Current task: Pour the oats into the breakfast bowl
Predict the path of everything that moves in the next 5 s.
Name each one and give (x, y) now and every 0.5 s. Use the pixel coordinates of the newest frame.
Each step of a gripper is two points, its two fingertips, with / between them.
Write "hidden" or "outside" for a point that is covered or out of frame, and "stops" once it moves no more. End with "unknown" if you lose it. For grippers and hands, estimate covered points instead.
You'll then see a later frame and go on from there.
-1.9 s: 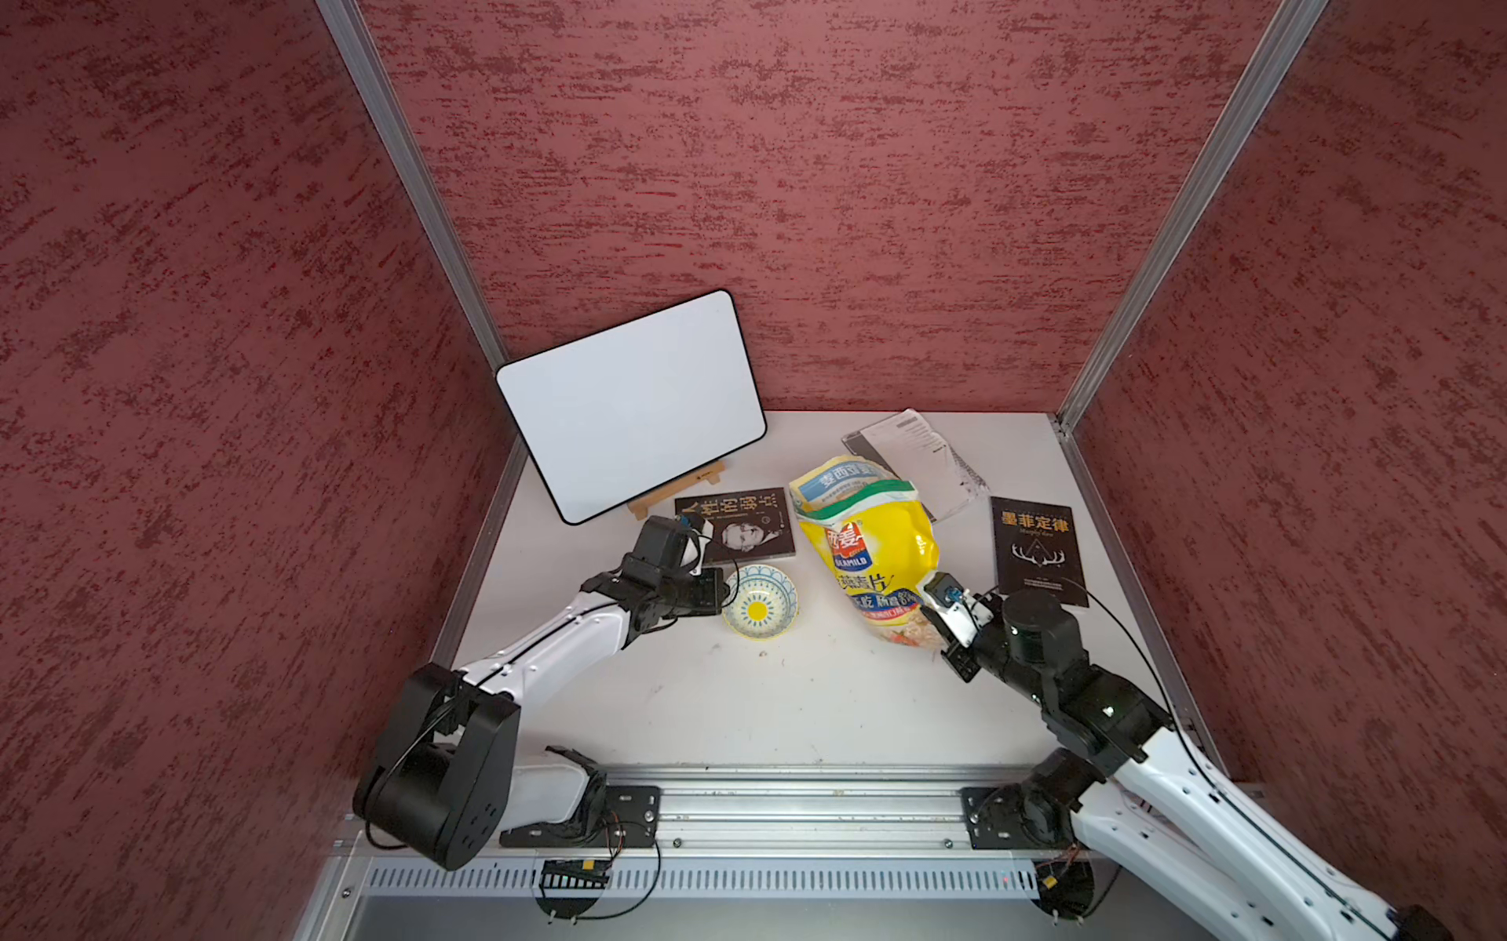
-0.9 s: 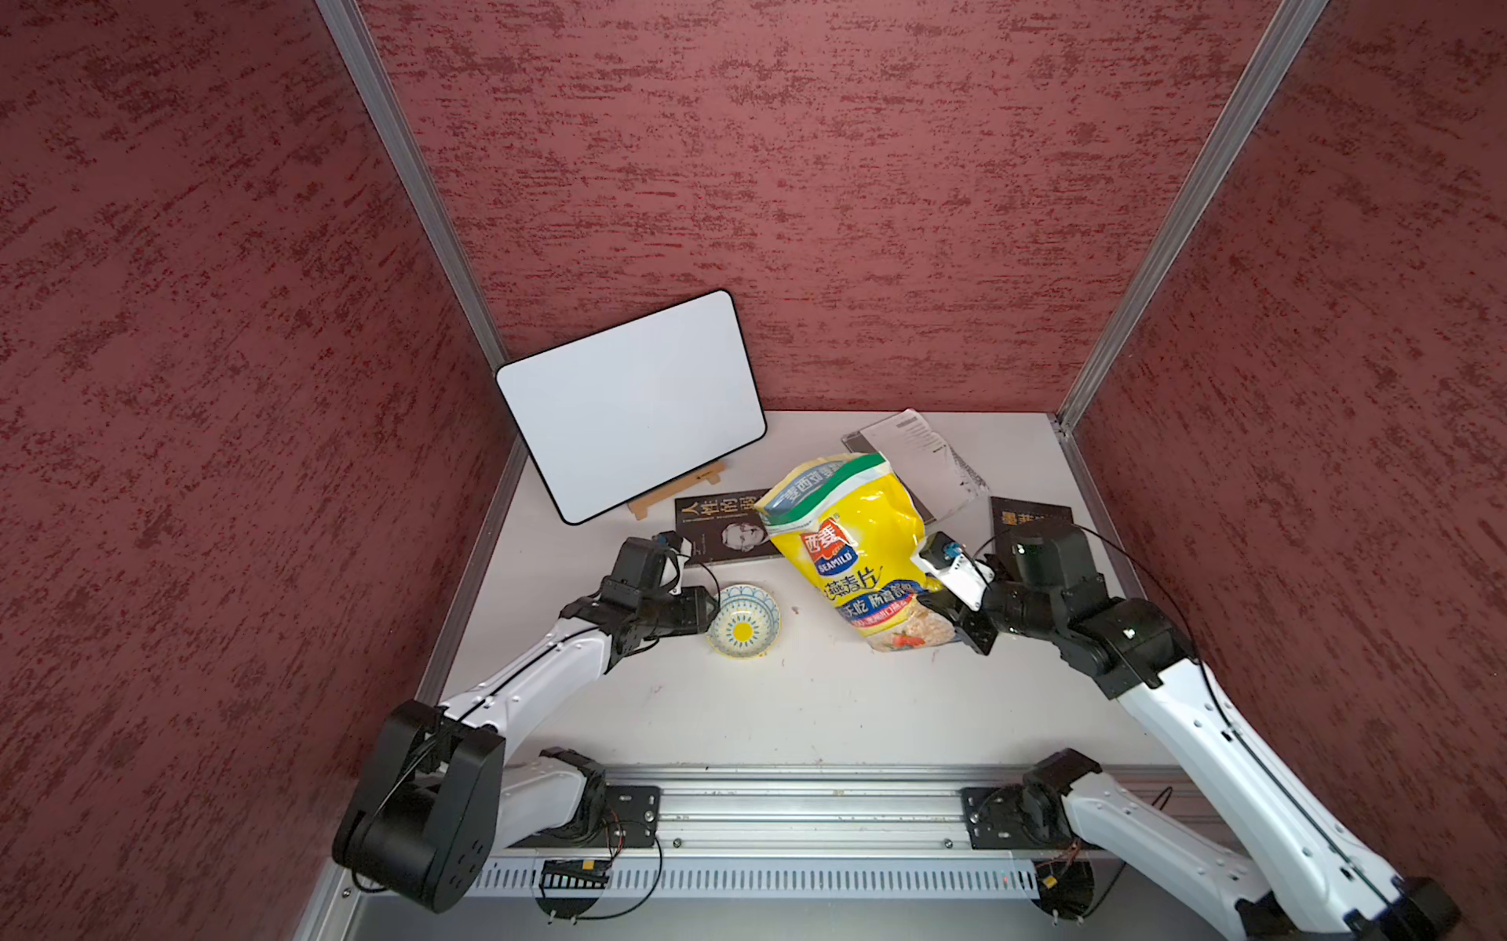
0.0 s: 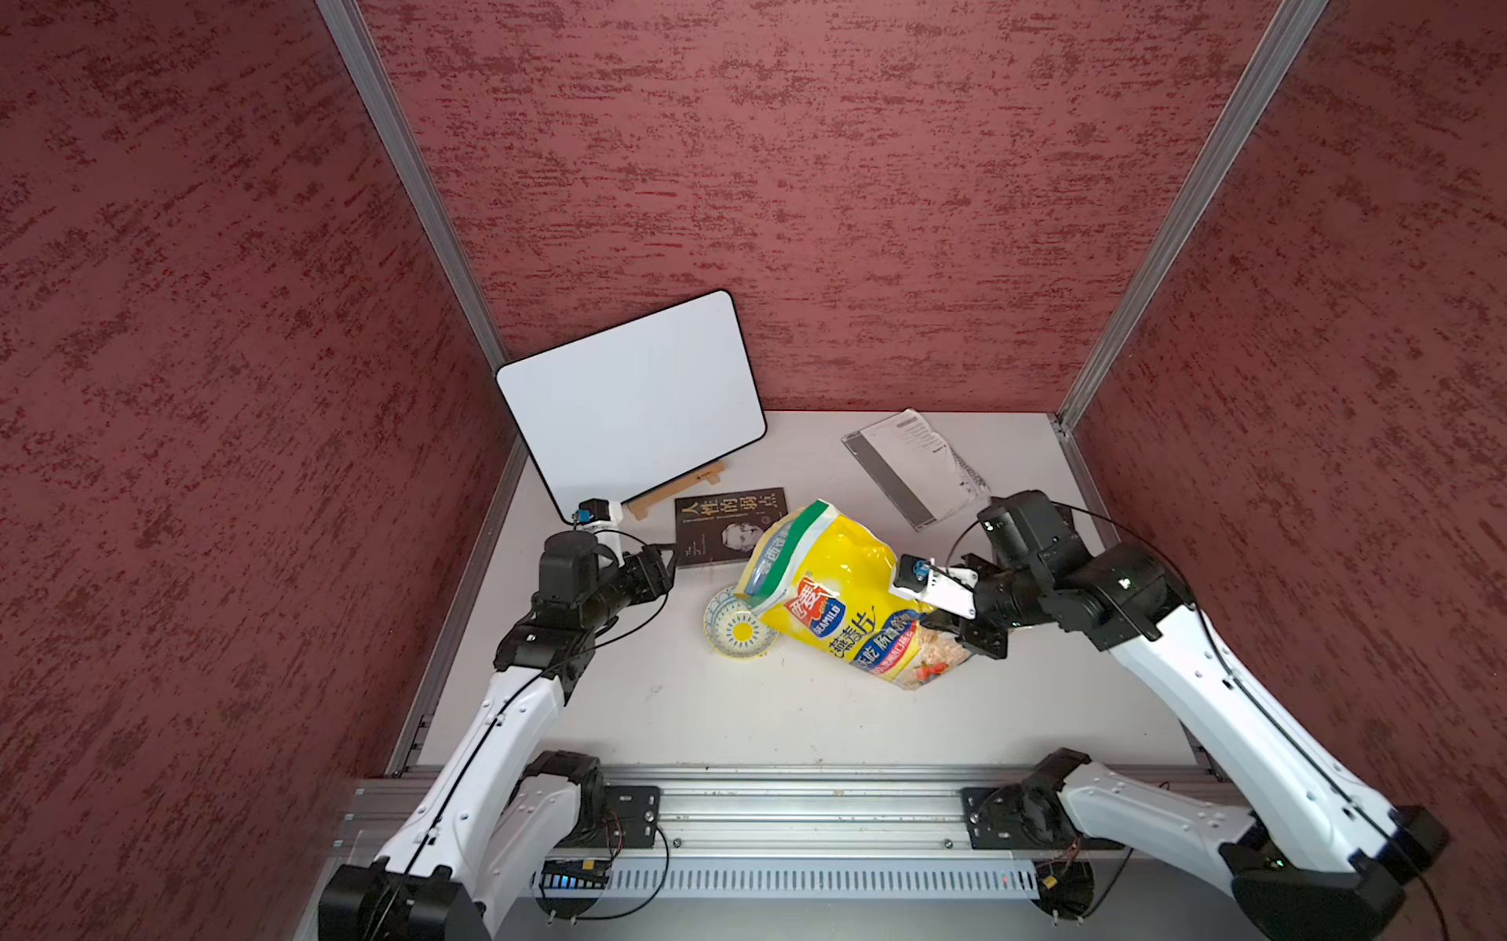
yellow oats bag: (848, 593) (848, 589) (848, 583) (841, 581) (829, 576) (815, 581) (815, 574) (808, 574) (805, 572) (799, 567) (795, 564)
robot's right gripper: (924, 622)/(925, 611) (918, 600)/(917, 589) (911, 581)/(909, 570) (899, 576)/(896, 565) (886, 565)/(882, 554) (874, 565)/(869, 555) (878, 554)/(873, 544) (874, 554)/(868, 544) (874, 549)/(868, 540) stops

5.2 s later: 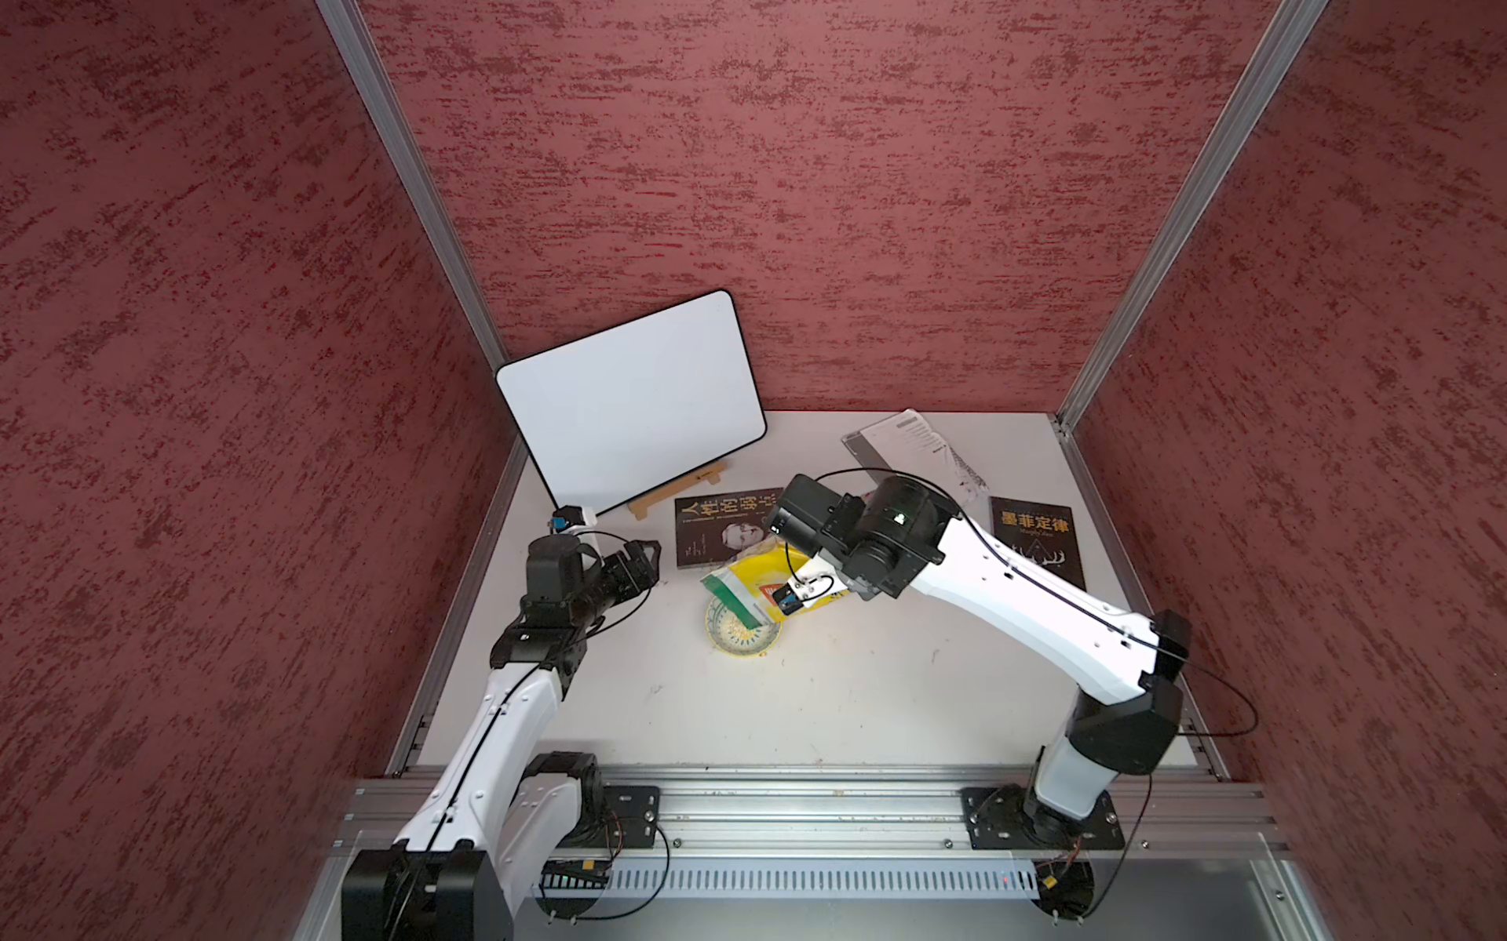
yellow oats bag: (794, 562) (782, 560) (796, 553) (815, 558) (817, 558) (819, 558) (843, 563) (857, 578) (852, 588) stops
robot's left gripper: (618, 563)/(658, 546) (618, 563)/(657, 546) (617, 563)/(657, 546) (617, 564)/(657, 546) (618, 565)/(657, 547) (618, 565)/(657, 547) (618, 565)/(657, 547) (618, 566)/(657, 548) (623, 566)/(661, 549) (687, 550)/(711, 547) (736, 558)/(754, 564)
robot's right gripper: (864, 541)/(857, 532) (850, 540)/(842, 532) (864, 533)/(857, 525) (877, 540)/(870, 531) (881, 539)/(874, 530) (877, 534)/(870, 526) (895, 544)/(889, 535) (911, 564)/(907, 554) (917, 582)/(915, 571) (916, 599)/(916, 588) (919, 602)/(918, 591)

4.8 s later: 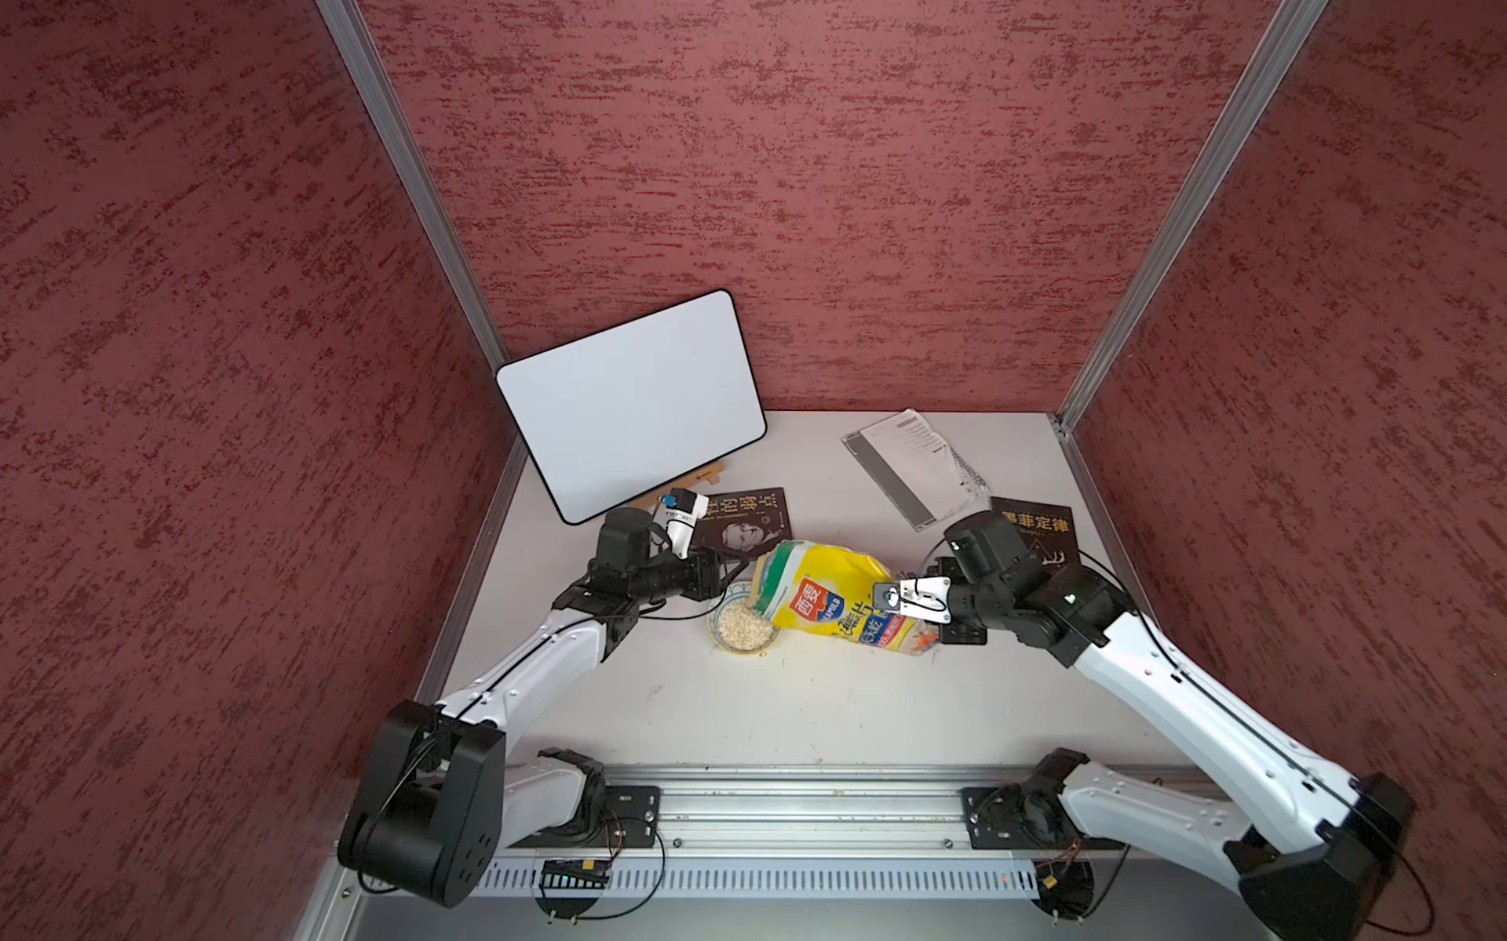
yellow oats bag: (848, 595) (850, 595) (852, 593) (852, 574) (848, 572) (853, 575) (867, 576) (867, 576) stops
robot's left gripper: (727, 555)/(747, 560) (752, 567)/(766, 573) (768, 573)/(769, 573) (777, 545)/(777, 545) (782, 542)/(783, 542) (778, 540)/(779, 540) (796, 528)/(796, 529) (801, 523)/(801, 524) (765, 482)/(797, 511) (772, 505)/(783, 562) (792, 540)/(792, 551)
robot's right gripper: (918, 602)/(918, 591) (919, 602)/(919, 591) (921, 600)/(921, 590) (924, 605)/(926, 595) (907, 601)/(910, 592) (900, 614)/(917, 572) (915, 563)/(941, 503) (919, 544)/(922, 534) (937, 537)/(937, 536) stops

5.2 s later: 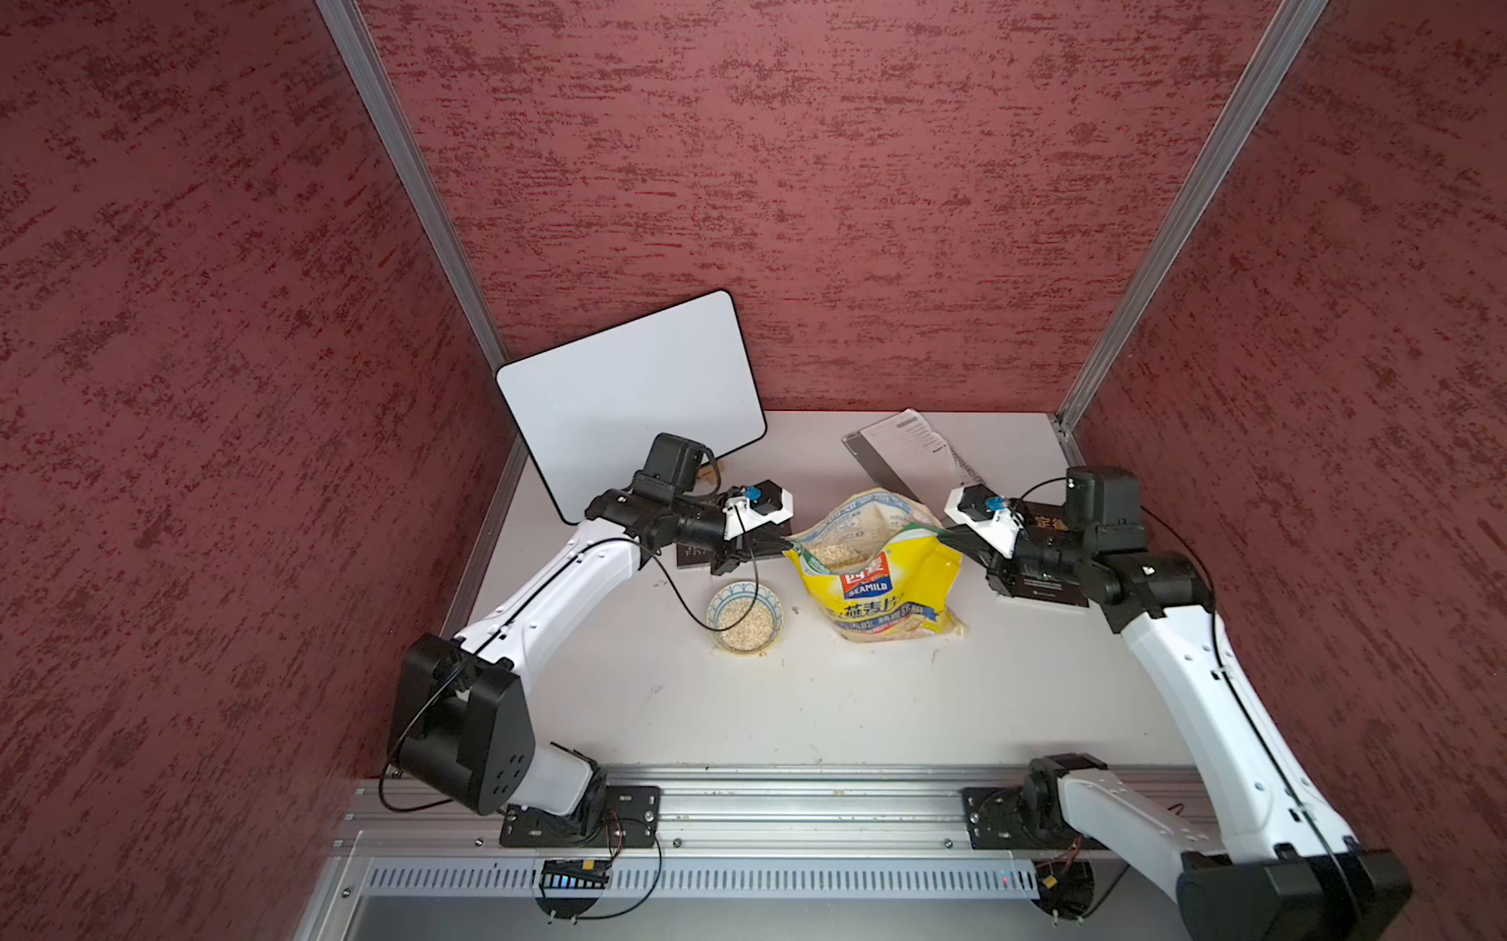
robot's left gripper: (790, 544)/(790, 545) (772, 544)/(772, 546) (771, 539)/(772, 541) (773, 540)/(774, 541) (768, 543)/(769, 545) (764, 542)/(765, 543) stops
robot's right gripper: (939, 537)/(939, 536) (957, 539)/(958, 538) (944, 549)/(960, 508) (889, 552)/(896, 486) (881, 550)/(880, 518) (887, 536)/(887, 534) (896, 538)/(896, 531) (906, 534)/(906, 525) (921, 532)/(921, 531) (922, 542)/(923, 533) (876, 561)/(875, 496)

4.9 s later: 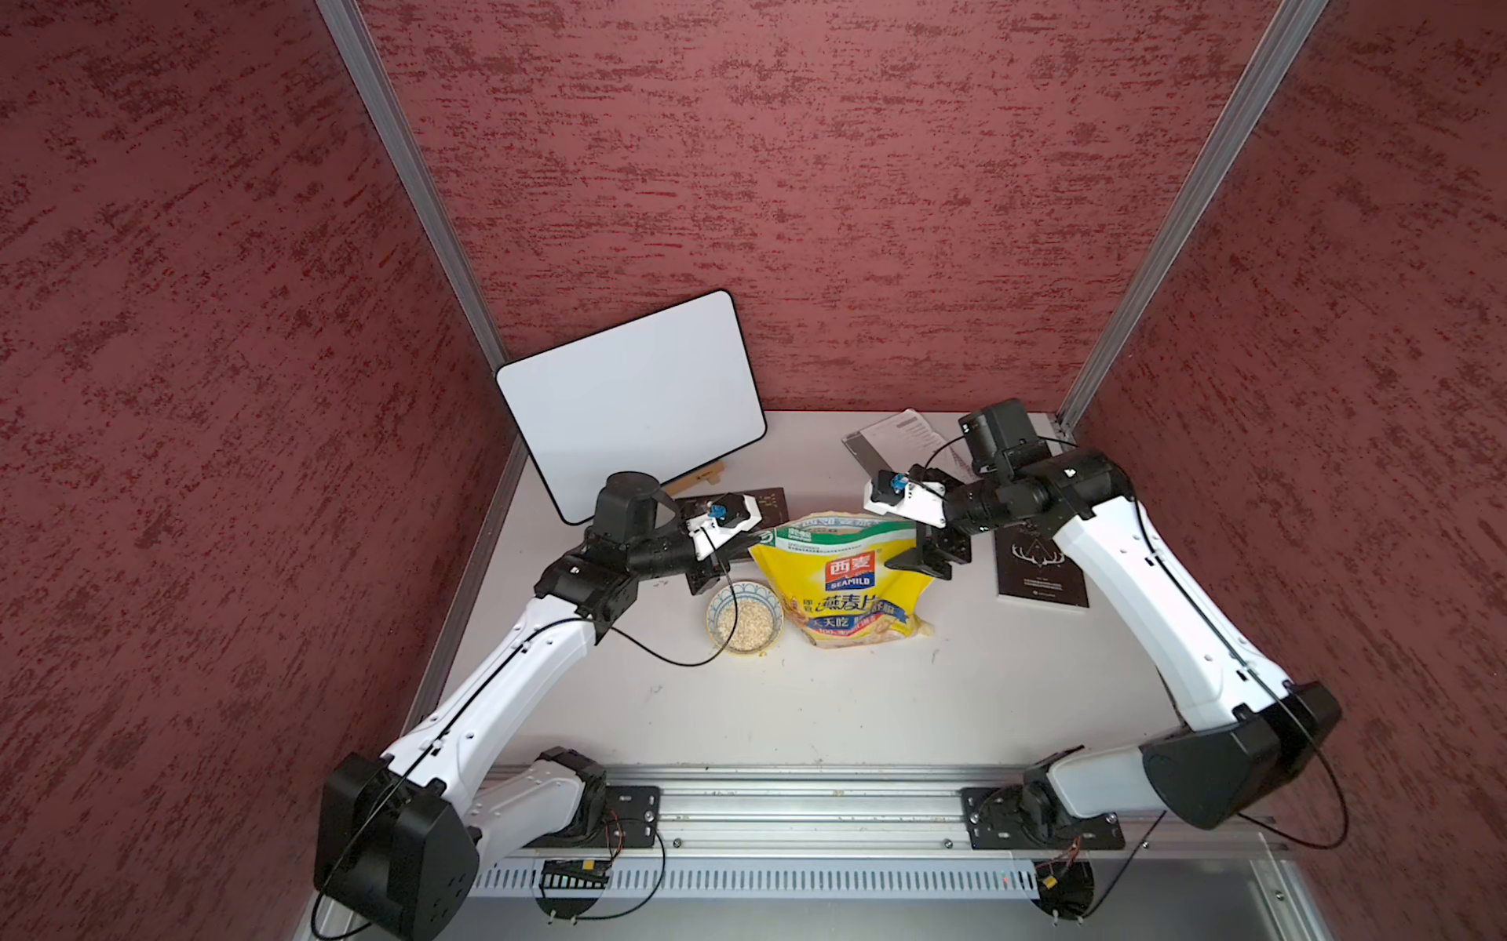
robot's left gripper: (758, 536)/(758, 538) (758, 536)/(758, 538) (757, 538)/(757, 539) (755, 537)/(756, 538) (760, 517)/(772, 554) (793, 527)/(795, 537) stops
robot's right gripper: (888, 565)/(889, 505) (832, 562)/(828, 505) (827, 545)/(826, 523) (829, 535)/(829, 533) (838, 537)/(837, 535) (838, 537)/(838, 535) (823, 544)/(823, 522) (817, 539)/(818, 524) (825, 536)/(825, 532) (847, 538)/(848, 522) (874, 538)/(877, 514)

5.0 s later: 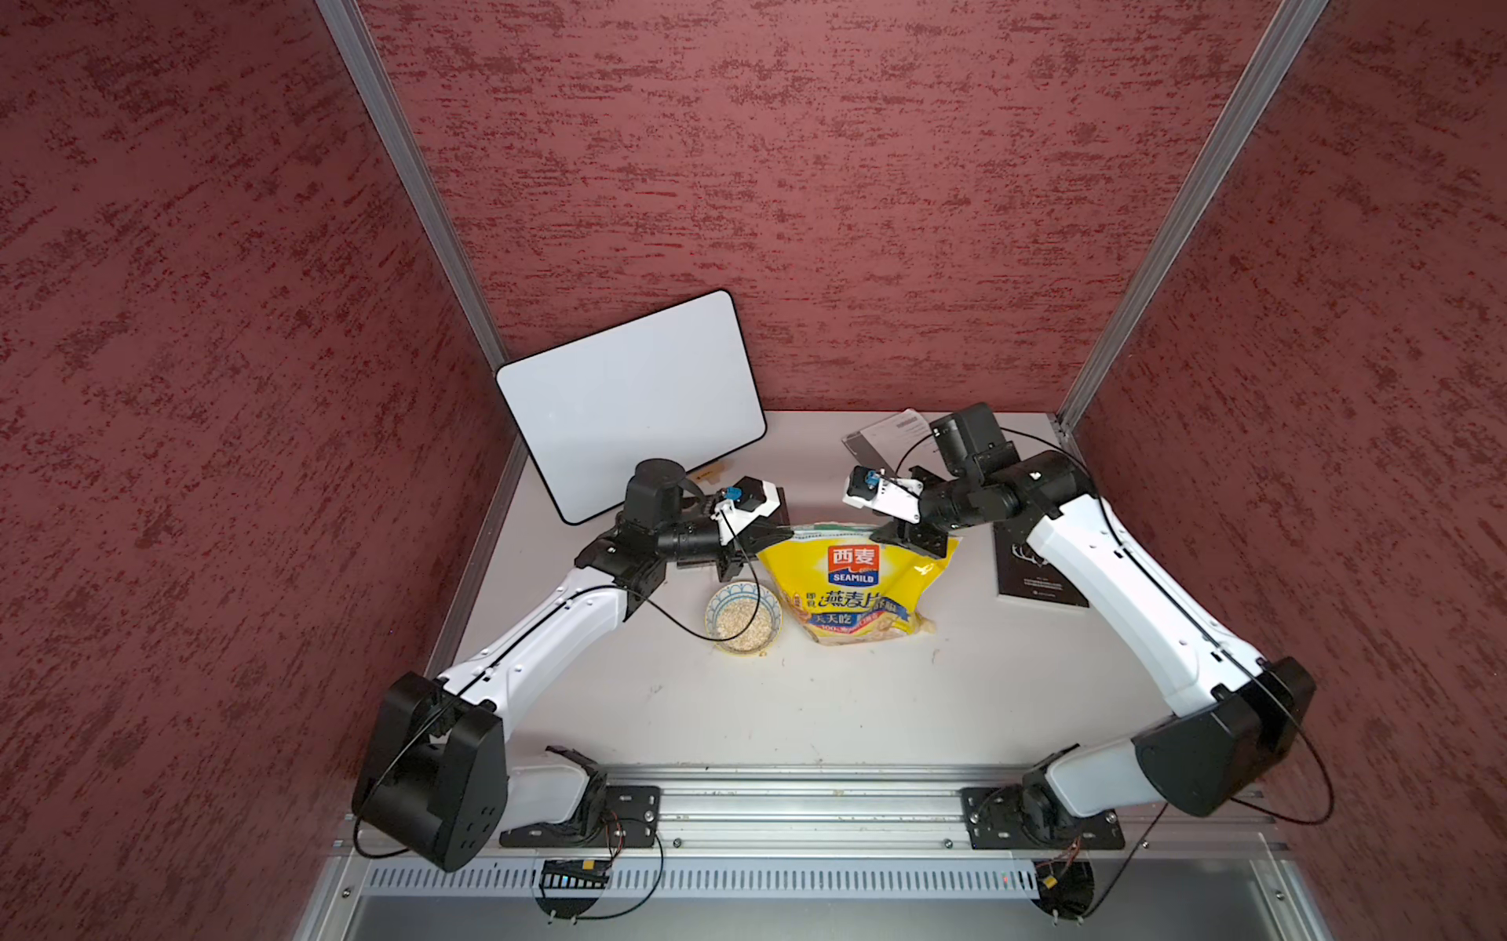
robot's left gripper: (791, 531)/(791, 532) (784, 537)/(784, 538) (774, 527)/(779, 549) (813, 497)/(818, 553) (837, 524)/(837, 530) stops
robot's right gripper: (874, 538)/(877, 514) (902, 527)/(902, 526) (909, 532)/(909, 531) (911, 534)/(911, 533) (909, 535)/(909, 534) (884, 555)/(886, 528) (869, 550)/(870, 530) (856, 548)/(856, 528) (864, 536)/(864, 528) (882, 534)/(882, 531) (895, 532)/(895, 531)

